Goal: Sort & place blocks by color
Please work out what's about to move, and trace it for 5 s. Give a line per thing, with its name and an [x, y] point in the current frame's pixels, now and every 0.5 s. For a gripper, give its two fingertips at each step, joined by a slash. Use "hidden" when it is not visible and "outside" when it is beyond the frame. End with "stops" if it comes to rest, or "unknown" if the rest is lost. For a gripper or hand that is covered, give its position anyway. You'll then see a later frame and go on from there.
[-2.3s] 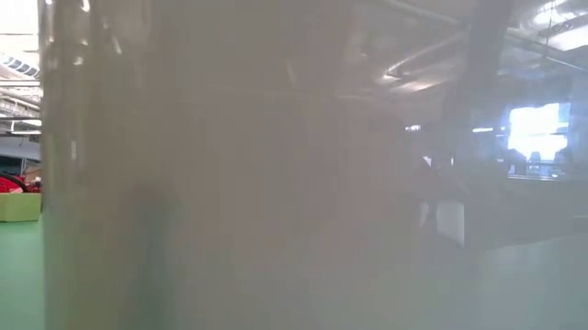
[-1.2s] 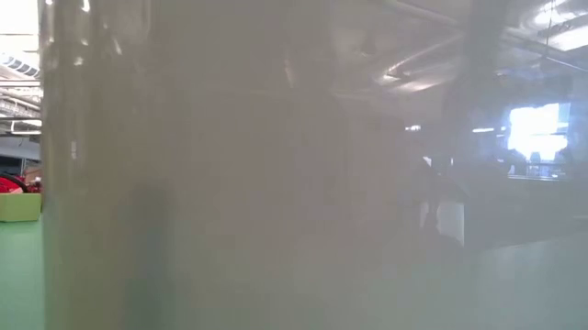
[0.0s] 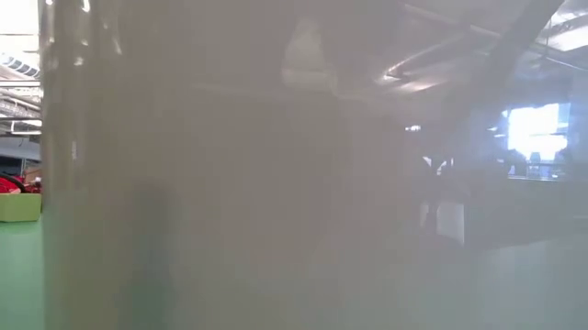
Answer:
black robot gripper: outside outside outside [0, 152]/[32, 159] [1, 185]/[46, 189] [9, 197]/[53, 199] [17, 202]/[56, 203] [26, 206]/[60, 207] [23, 210]/[51, 211] [40, 177]/[66, 177] outside

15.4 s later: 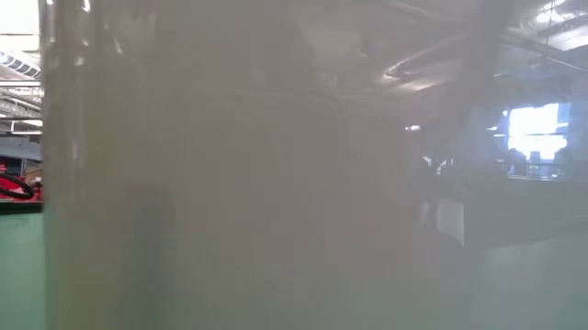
glossy white container: [315, 165] [315, 165] [320, 165] [334, 165] [339, 165] stops

